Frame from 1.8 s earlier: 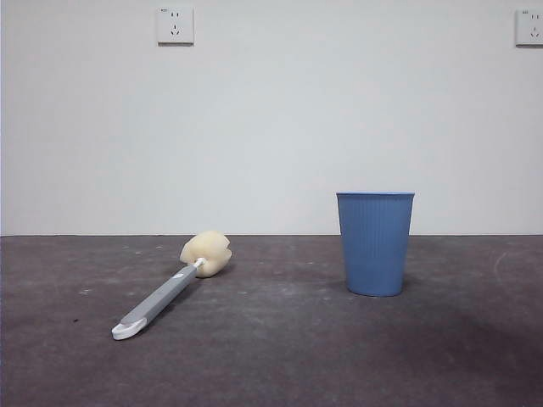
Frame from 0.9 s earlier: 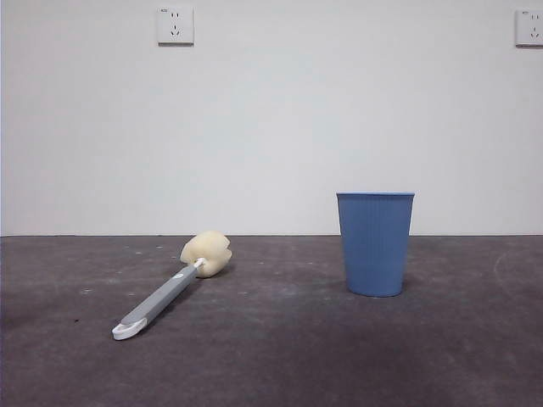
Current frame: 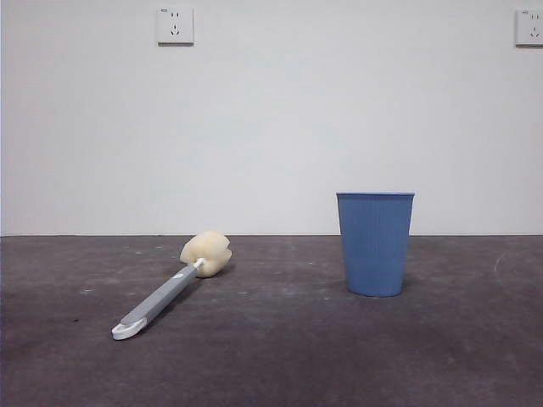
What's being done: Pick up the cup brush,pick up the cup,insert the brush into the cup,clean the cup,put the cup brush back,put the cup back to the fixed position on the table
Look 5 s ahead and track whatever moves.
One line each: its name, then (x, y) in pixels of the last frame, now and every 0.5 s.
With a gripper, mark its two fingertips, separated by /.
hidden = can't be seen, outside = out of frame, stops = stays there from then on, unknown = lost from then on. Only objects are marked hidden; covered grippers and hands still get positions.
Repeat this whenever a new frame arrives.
sponge cup brush with gray handle: (175, 283) (175, 283) (175, 283) (174, 278) (166, 197) (141, 130) (113, 106) (112, 108) (118, 114) (139, 134) (170, 165)
blue ribbed cup: (375, 242) (375, 242) (375, 242) (375, 242) (375, 242) (375, 242) (375, 242) (375, 242) (383, 231) (446, 181) (443, 179)
left gripper: outside (2, 97)/(60, 84) (104, 287)/(188, 290) (123, 306)/(168, 317) (105, 218)/(138, 229) (66, 148)/(90, 157) (28, 125)/(48, 130) (25, 127)/(44, 133) (16, 132)/(33, 138) (2, 145)/(4, 152) (0, 170)/(3, 180)
right gripper: outside outside outside outside outside (407, 122)/(484, 170) (348, 230)/(426, 241) (336, 240)/(403, 245) (350, 236)/(410, 232) (431, 214)/(442, 165) (450, 226)/(434, 164)

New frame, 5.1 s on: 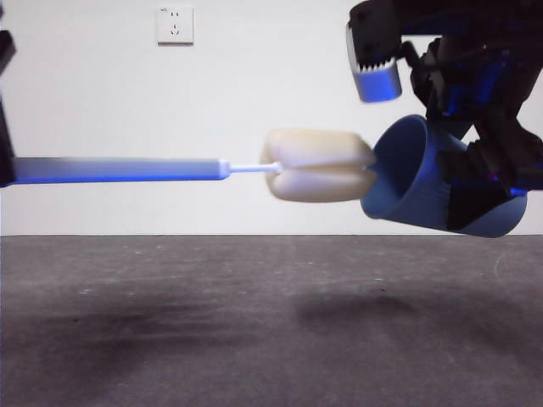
sponge cup brush with gray handle: (174, 169) (209, 201) (224, 221) (151, 220) (242, 225) (161, 216) (54, 149) (139, 180) (194, 226) (200, 269) (198, 275)
blue ribbed cup: (441, 180) (421, 202) (367, 240) (375, 239) (375, 239) (383, 239) (421, 169) (442, 63) (452, 0) (449, 0) (414, 33)
left gripper: (0, 174)/(3, 184) (2, 215)/(16, 229) (114, 211)/(126, 224) (2, 191)/(2, 204) (138, 220)/(153, 233) (0, 192)/(3, 202) (4, 125)/(4, 136) (95, 179)/(110, 189) (154, 240)/(178, 250) (164, 290)/(187, 298) (152, 306)/(203, 306)
right gripper: (451, 228)/(433, 165) (437, 252)/(413, 185) (395, 292)/(367, 214) (404, 288)/(376, 212) (404, 287)/(376, 212) (407, 289)/(381, 212) (411, 211)/(419, 151) (407, 78)/(468, 56) (403, 0)/(495, 0) (399, 0)/(492, 0) (367, 27)/(456, 32)

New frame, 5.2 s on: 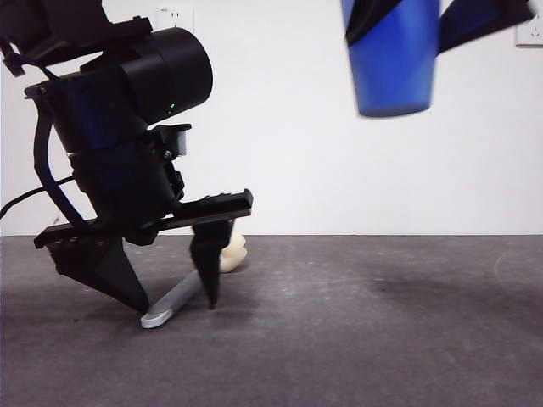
blue ribbed cup: (393, 53) (361, 166) (374, 223) (378, 240) stops
left gripper: (144, 311)/(212, 308) (143, 224)/(223, 207) (100, 131)/(176, 109) (98, 134)/(173, 113) (96, 135)/(171, 114) (95, 141)/(166, 123) (130, 136)/(156, 129) (134, 118)/(140, 124) (121, 49)/(128, 56) outside outside
right gripper: (349, 43)/(434, 52) (329, 169)/(392, 173) (342, 227)/(402, 227) (345, 244)/(407, 243) (343, 226)/(415, 226) (417, 128)/(506, 148) (481, 68)/(535, 102) (521, 78)/(541, 110) stops

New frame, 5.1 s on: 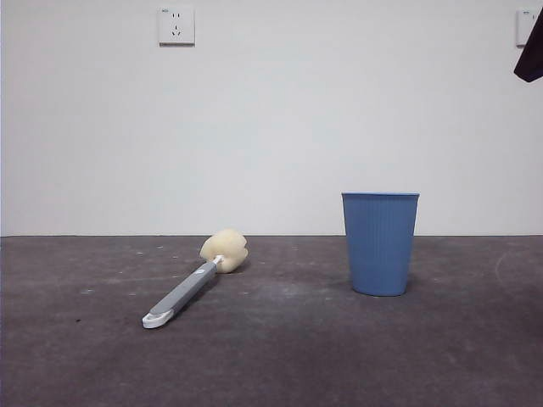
right gripper: (521, 78)/(541, 110) (521, 78)/(541, 110) (525, 64)/(541, 97) outside outside outside outside outside outside outside outside

